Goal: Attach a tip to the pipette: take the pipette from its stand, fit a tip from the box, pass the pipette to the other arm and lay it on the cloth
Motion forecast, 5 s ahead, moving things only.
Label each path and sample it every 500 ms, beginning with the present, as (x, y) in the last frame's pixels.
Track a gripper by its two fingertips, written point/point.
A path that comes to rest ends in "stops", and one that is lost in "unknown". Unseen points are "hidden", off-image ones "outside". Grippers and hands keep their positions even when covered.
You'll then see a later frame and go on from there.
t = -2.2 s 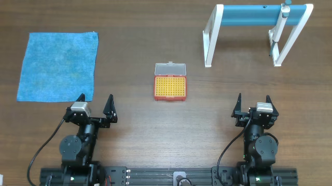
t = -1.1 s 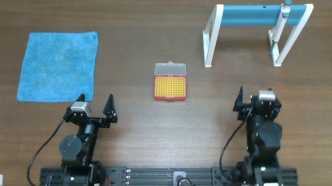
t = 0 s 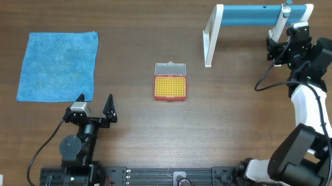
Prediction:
white and blue pipette: (280, 27) (280, 27) (280, 27) (273, 29) (231, 40) (188, 51) (165, 61) (170, 67) (170, 70) stops
right gripper: (268, 39)/(289, 39) (267, 30)/(288, 32) (271, 28)/(286, 30) (266, 31)/(276, 32) (223, 44)/(231, 44) (181, 57)/(187, 56) (158, 68)/(163, 65) (163, 74)/(168, 70) (164, 77)/(169, 73) stops

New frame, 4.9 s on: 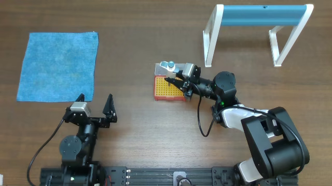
white and blue pipette: (171, 71) (171, 73) (171, 69) (170, 67) (169, 65) (168, 64) (166, 71) (163, 75) (161, 76) (159, 73) (131, 79)
yellow pipette tip: (169, 86) (170, 86) (170, 89) (168, 92) (166, 95) (165, 98) (165, 110) (164, 118) (161, 120) (161, 120) (141, 125)
left gripper: (83, 94)/(110, 94) (83, 94)/(110, 94) (83, 94)/(110, 94) (85, 94)/(112, 94) (87, 94)/(114, 94) (103, 95)/(116, 99) (133, 78)/(137, 88) (155, 67)/(159, 78) (171, 68)/(173, 76) (172, 63)/(174, 70) (139, 64)/(142, 68)
right gripper: (164, 79)/(169, 74) (165, 80)/(170, 75) (165, 77)/(170, 72) (163, 77)/(168, 70) (162, 76)/(166, 68) (161, 77)/(165, 67) (160, 84)/(163, 73) (158, 91)/(161, 74) (156, 94)/(160, 68) (184, 78)/(186, 60) (232, 43)/(258, 35)

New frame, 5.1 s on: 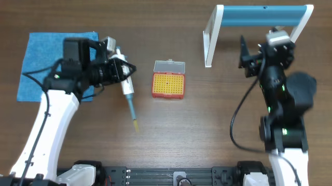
white and blue pipette: (125, 80) (96, 68) (66, 56) (69, 53) (78, 54) (82, 55) stops
yellow pipette tip: (136, 126) (101, 109) (66, 92) hidden hidden hidden (82, 91) stops
left gripper: (132, 64)/(136, 68) (97, 54)/(104, 56) (62, 44)/(72, 45) (65, 44)/(74, 44) (74, 46)/(84, 46) (74, 48)/(91, 48) (55, 37)/(84, 37) (20, 51)/(66, 51) (22, 97)/(71, 96) (55, 90)/(93, 91) (78, 90)/(110, 92)
right gripper: (242, 36)/(273, 29) (246, 62)/(274, 62) (250, 88)/(275, 94) (251, 94)/(275, 101) stops

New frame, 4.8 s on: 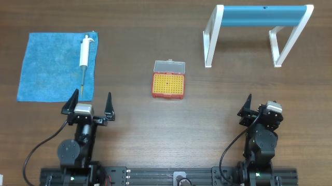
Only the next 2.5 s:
right gripper: (251, 94)/(275, 101) (251, 94)/(275, 101) (251, 93)/(276, 101) (248, 93)/(275, 99) (236, 94)/(266, 94) (236, 94)/(266, 94)

